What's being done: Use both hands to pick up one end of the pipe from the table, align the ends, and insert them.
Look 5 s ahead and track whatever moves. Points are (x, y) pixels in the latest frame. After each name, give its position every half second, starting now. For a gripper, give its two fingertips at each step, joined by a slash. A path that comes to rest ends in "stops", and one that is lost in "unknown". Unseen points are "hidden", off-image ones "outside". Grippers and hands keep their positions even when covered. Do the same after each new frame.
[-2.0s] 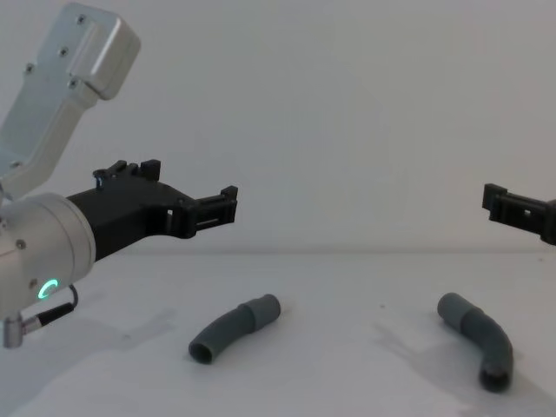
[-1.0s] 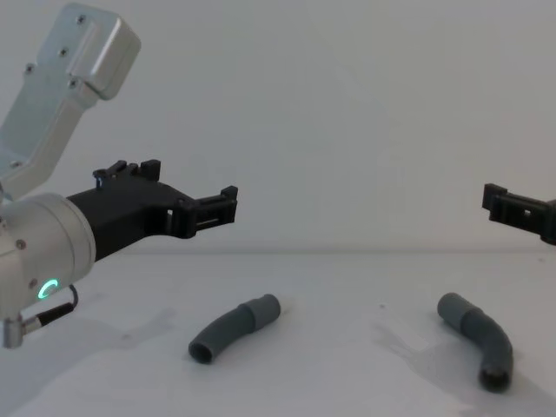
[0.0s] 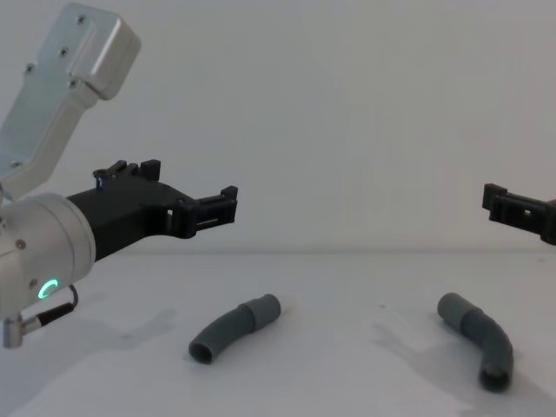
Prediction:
robot's left gripper: (160, 167)/(232, 196) (160, 169)/(232, 198) (175, 198)/(240, 233) (186, 237)/(242, 280) (186, 255)/(239, 295) (195, 271)/(248, 308) (209, 281)/(259, 317) (220, 288)/(268, 324) (226, 296)/(275, 332) (229, 302)/(277, 339) (233, 308)/(274, 340)

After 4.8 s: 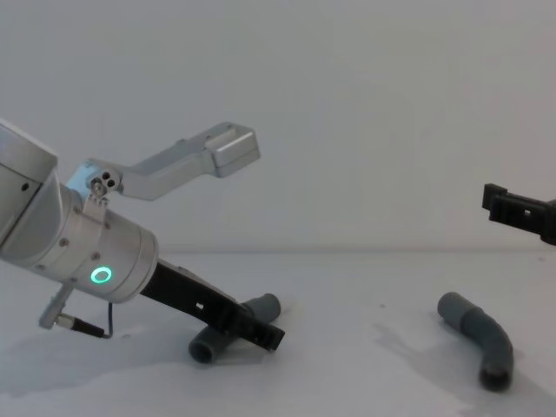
robot's left gripper: (230, 305)/(277, 342) (239, 314)/(267, 335) (244, 318)/(260, 331) stops
robot's right gripper: (488, 188)/outside (488, 188)/outside (488, 188)/outside (485, 189)/outside (454, 201)/(530, 193) (426, 238)/(501, 229) (444, 271)/(520, 259) (459, 301)/(534, 284) (462, 320)/(536, 300) (453, 330)/(526, 313) (448, 335)/(522, 322)

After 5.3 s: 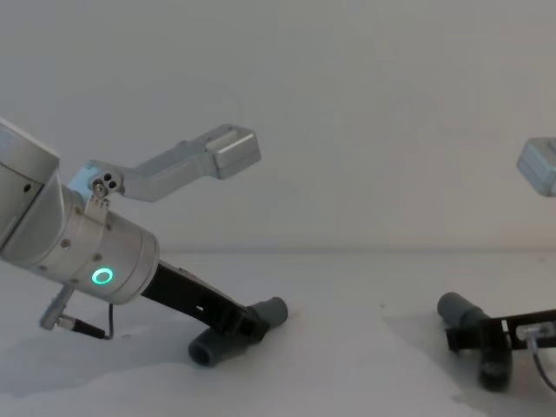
gray hose with white connector: (242, 328) (242, 328) (242, 328) (245, 318) (252, 294) (260, 270) (262, 271) (262, 289) (272, 302) (285, 312) (283, 317)
gray hose with open socket: (484, 336) (486, 336) (489, 334) (493, 322) (500, 294) (506, 265) (513, 266) (520, 286) (525, 308) (524, 327) (513, 330)
robot's left gripper: (244, 318)/(260, 331) (244, 318)/(260, 331) (244, 318)/(260, 331) (246, 315)/(262, 329) (251, 273)/(266, 288) (259, 250)/(271, 268) (270, 265)/(278, 284) (268, 286)/(271, 305) (277, 294)/(278, 314) (293, 306)/(292, 326) (291, 313)/(290, 334)
robot's right gripper: (449, 334)/(515, 324) (465, 332)/(499, 327) (476, 330)/(490, 328) (474, 318)/(487, 316) (477, 266)/(489, 264) (483, 246)/(493, 242) (490, 253)/(497, 246) (500, 281)/(503, 270) (518, 325)/(515, 308) (510, 338)/(507, 320) (496, 340)/(494, 323)

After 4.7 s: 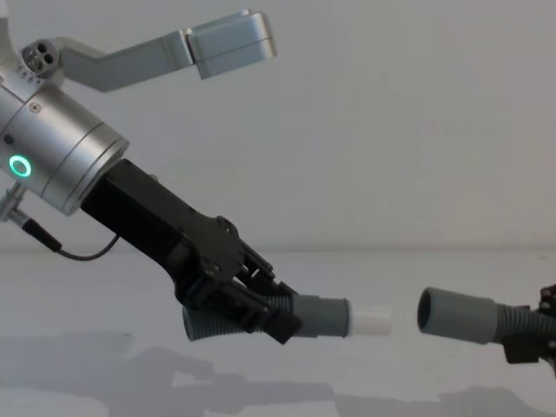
gray hose with white connector: (286, 317) (281, 317) (277, 312) (272, 311) (271, 313) (271, 313) (272, 315) (275, 317) (277, 316) (283, 314) (287, 313)
gray hose with open socket: (518, 327) (510, 332) (500, 337) (489, 339) (480, 335) (473, 337) (471, 342) (471, 342) (480, 342) (484, 346) (482, 348)
robot's left gripper: (294, 311)/(293, 331) (289, 312)/(287, 333) (284, 306)/(282, 327) (280, 305)/(278, 325) (278, 308)/(275, 328) (278, 307)/(275, 327) (277, 308)/(274, 328) (280, 311)/(277, 332) (282, 310)/(280, 331) (290, 308)/(288, 328) (293, 308)/(291, 328)
robot's right gripper: (502, 338)/(500, 320) (493, 344)/(492, 326) (485, 348)/(485, 331) (471, 352)/(471, 335) (461, 345)/(462, 330) (453, 345)/(453, 330) (453, 354)/(454, 339) (451, 353)/(452, 338) (459, 350)/(460, 334) (467, 356)/(467, 340) (464, 359)/(465, 343)

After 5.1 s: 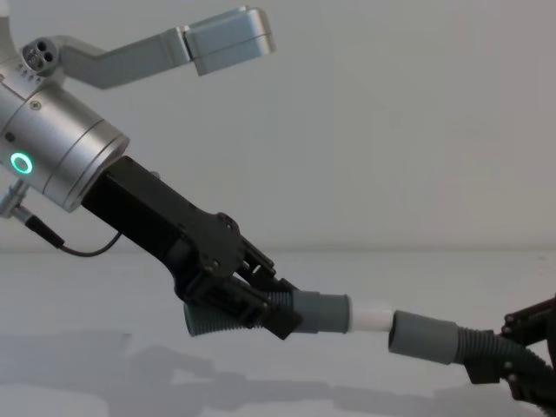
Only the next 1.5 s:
gray hose with open socket: (481, 348) (482, 341) (483, 334) (479, 331)
robot's right gripper: (464, 359)/(465, 343) (464, 352)/(464, 336) (464, 344)/(465, 328) (461, 339)/(461, 324)

